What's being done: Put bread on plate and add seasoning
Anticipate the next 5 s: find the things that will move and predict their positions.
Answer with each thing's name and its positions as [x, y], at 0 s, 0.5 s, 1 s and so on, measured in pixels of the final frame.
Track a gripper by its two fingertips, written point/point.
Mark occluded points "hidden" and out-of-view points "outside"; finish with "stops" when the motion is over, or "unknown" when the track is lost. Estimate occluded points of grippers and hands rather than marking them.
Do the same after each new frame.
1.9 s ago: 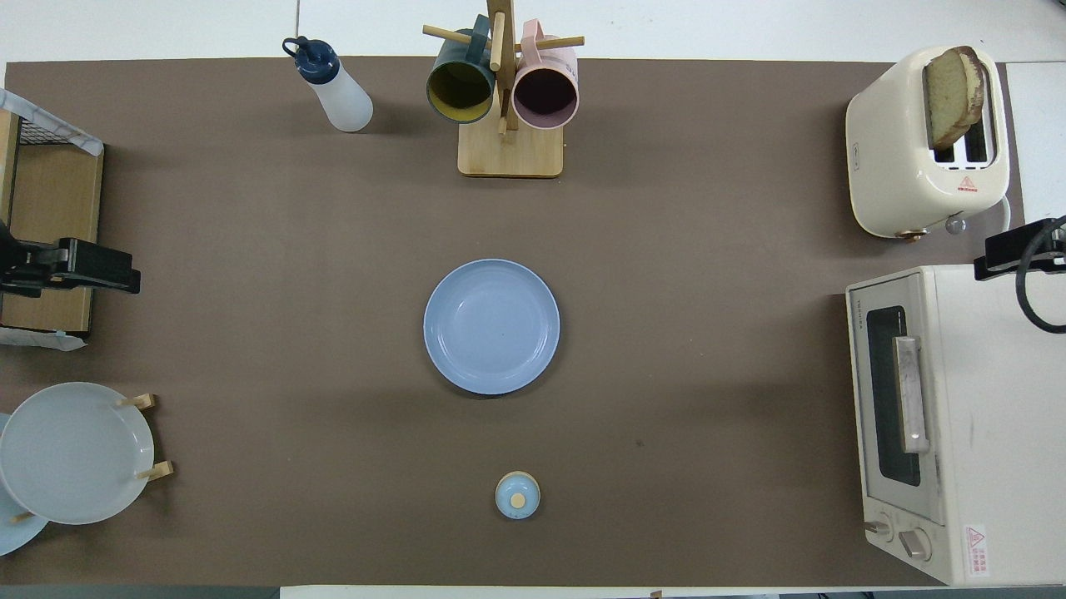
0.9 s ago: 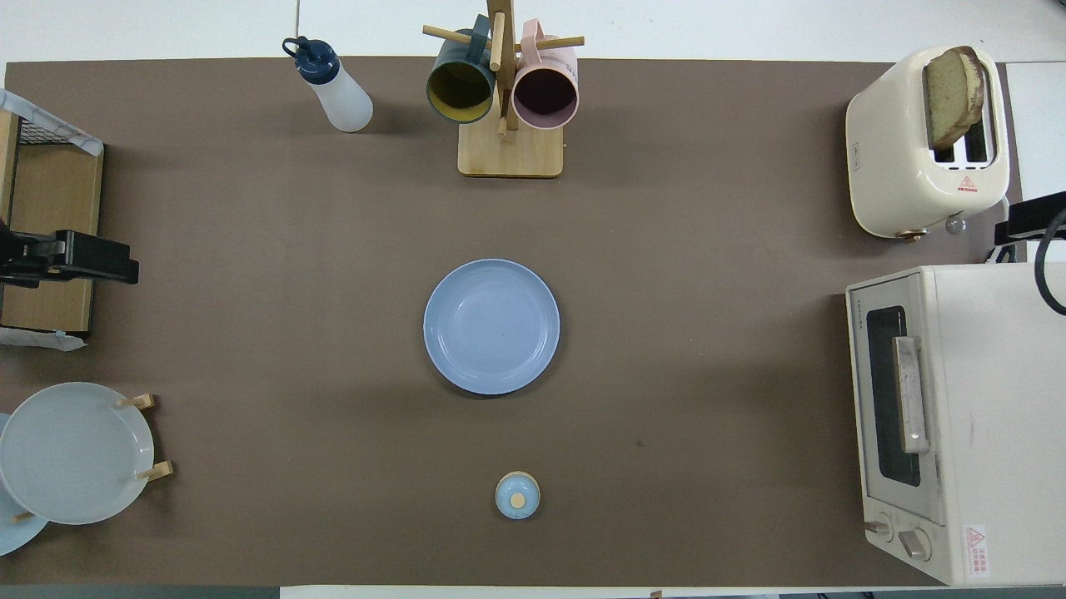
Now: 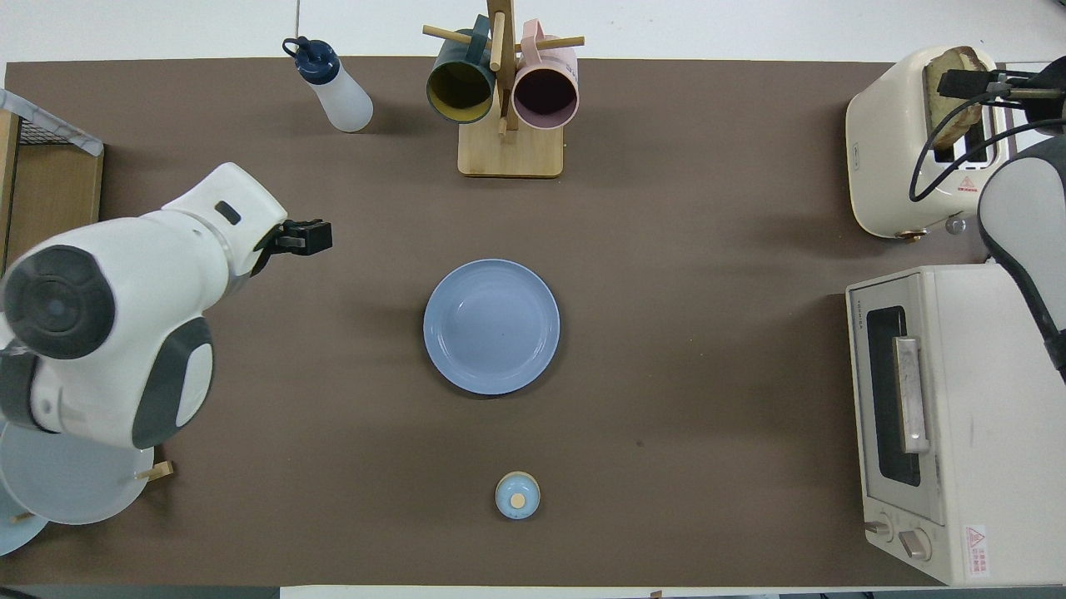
slice of bread: [951, 103] [951, 103] [951, 103] [962, 98] [785, 166] [606, 236] [490, 288] [464, 318] [474, 323] [488, 324] [497, 327]
seasoning bottle with blue cap: [333, 90] [333, 90] [333, 90] [333, 90] [333, 90] [333, 90] [332, 89] [330, 85] [308, 71] [300, 74] [287, 100]
robot's left gripper: [316, 223]/[244, 222] [384, 184]/[324, 187] [371, 138]/[313, 146] [376, 121]/[318, 129] [370, 105]/[312, 113] [364, 97]/[306, 104] [362, 86]/[304, 93] [353, 82]/[316, 86] [325, 65]/[293, 70] [322, 80]/[291, 80] [309, 114]/[277, 107]
robot's right gripper: [1018, 87]/[943, 81] [989, 87]/[937, 90] [973, 93]/[962, 96] [1021, 65]/[1013, 68] [850, 121]/[842, 123] [623, 224]/[616, 224] [476, 291]/[470, 291] [462, 317]/[457, 317] [491, 314]/[486, 314] [518, 318]/[512, 318] [537, 327]/[520, 325]

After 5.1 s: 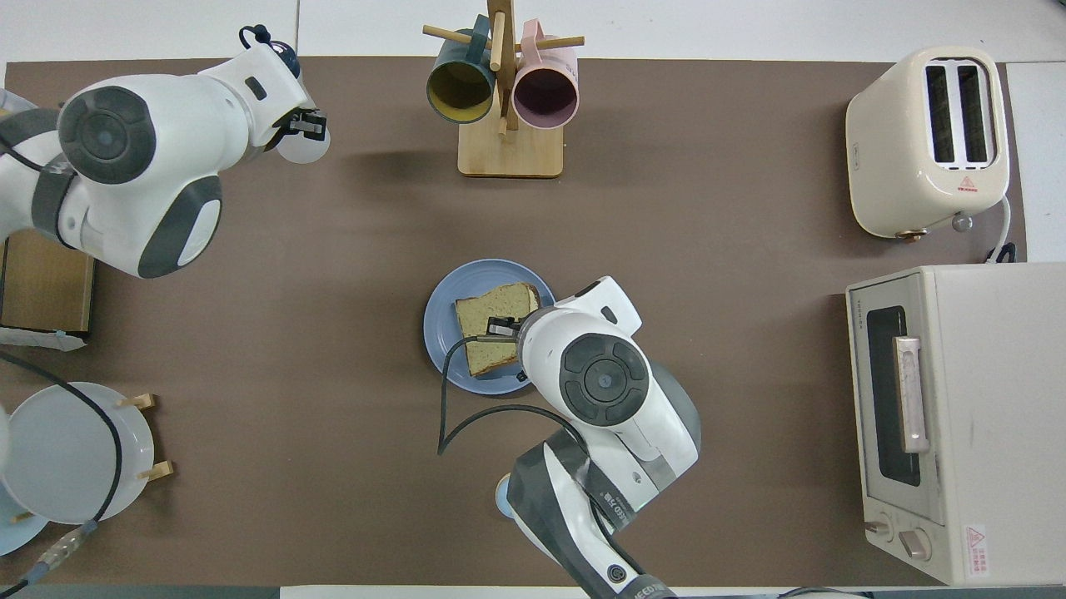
seasoning bottle with blue cap: [285, 105] [305, 194] [381, 279] [414, 291] [431, 299] stops
robot's left gripper: [300, 122]/[268, 113] [317, 218]/[291, 195] [393, 305]/[373, 275] [419, 309]/[405, 278] [439, 315]/[425, 283] stops
robot's right gripper: [541, 326]/[515, 323] [559, 295]/[492, 284] [558, 289]/[488, 279] [555, 305]/[483, 276] [512, 276]/[465, 246] [502, 262]/[463, 237] [493, 256]/[465, 238] [483, 250]/[470, 242] [481, 245]/[473, 240] [478, 236]/[475, 233] [492, 215]/[484, 207]

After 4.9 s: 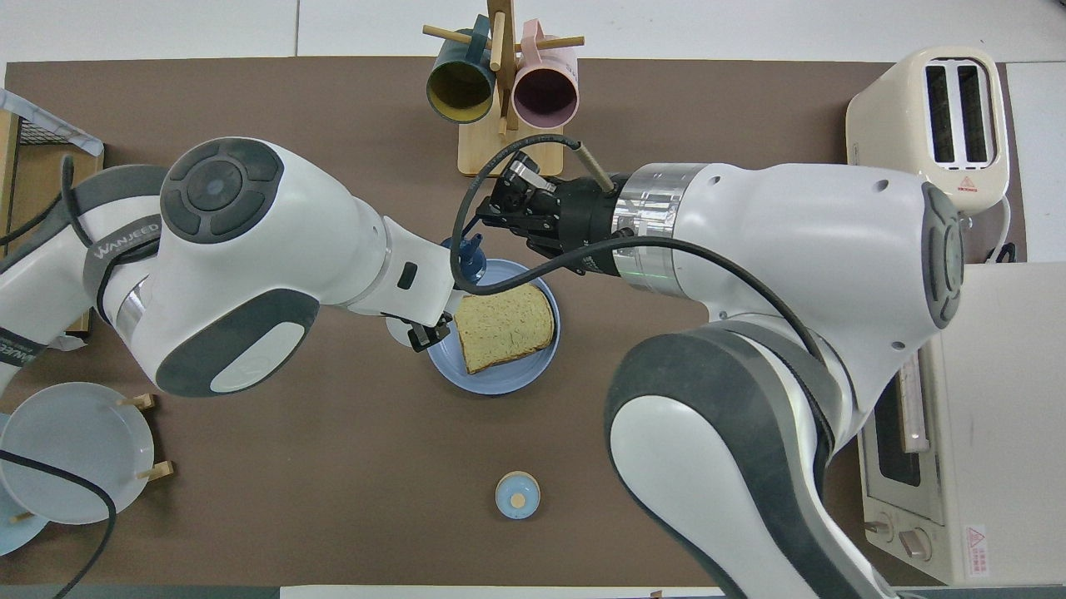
seasoning bottle with blue cap: [433, 298] [433, 299] [433, 299] [447, 311] [450, 311] hidden [373, 295] [350, 276] [416, 297] [378, 262] [414, 274]
robot's left gripper: [442, 315]/[428, 283] [442, 317]/[429, 286] [433, 315]/[420, 283] [418, 322]/[409, 288] [402, 330]/[396, 296] [399, 318]/[395, 286] [360, 303]/[357, 271] [323, 283]/[325, 251] [396, 302]/[407, 272] [347, 255]/[358, 225] [396, 277]/[411, 249]
robot's right gripper: [487, 214]/[485, 211] [553, 212]/[519, 169] [737, 224]/[678, 182] [987, 288]/[899, 278] [1062, 281]/[967, 270] outside/[997, 274] outside/[979, 267] stops

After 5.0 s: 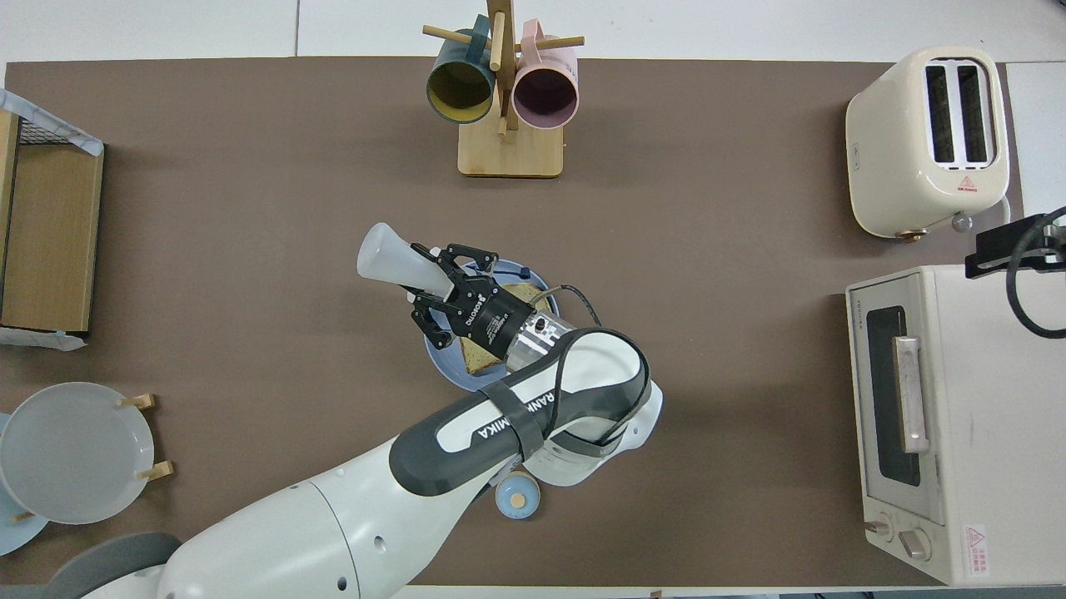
seasoning bottle with blue cap: [415, 275] [380, 261] [403, 284] [388, 179] [339, 96] [331, 96] stops
robot's left gripper: [394, 277]/[410, 249] [365, 265]/[379, 237] [381, 291]/[386, 259] [357, 215]/[330, 189] [360, 101]/[326, 96] [349, 100]/[320, 95] [341, 94]/[313, 88] [344, 100]/[317, 94] [354, 112]/[298, 98] [342, 160]/[283, 143] [380, 217]/[313, 197]

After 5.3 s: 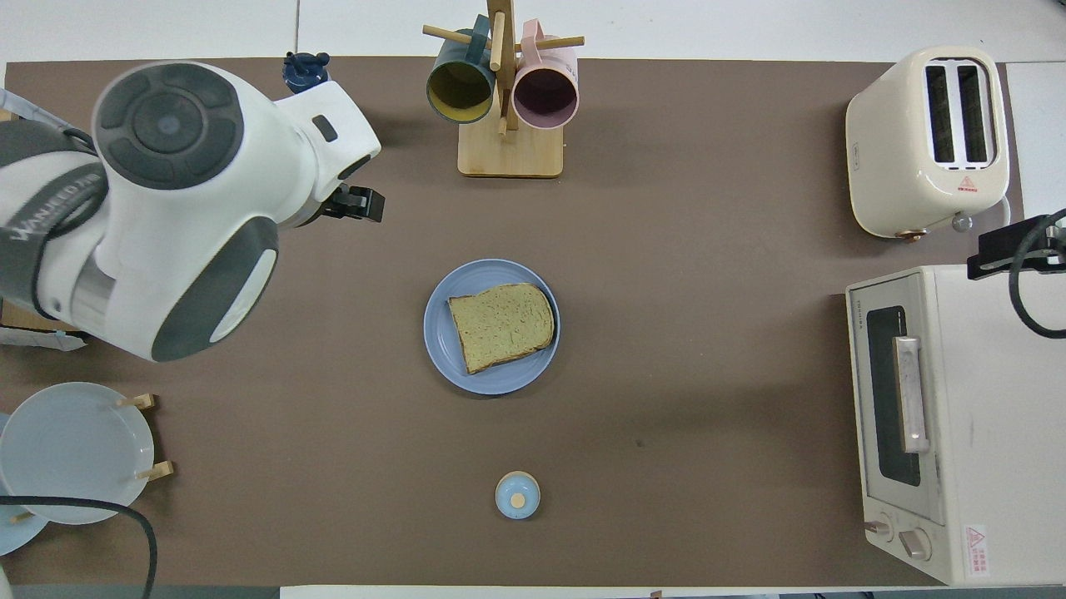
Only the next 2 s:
robot's left gripper: [357, 205]/[276, 191] [231, 181]/[132, 178] [162, 176]/[54, 182] [104, 230]/[5, 239] [159, 253]/[65, 256]

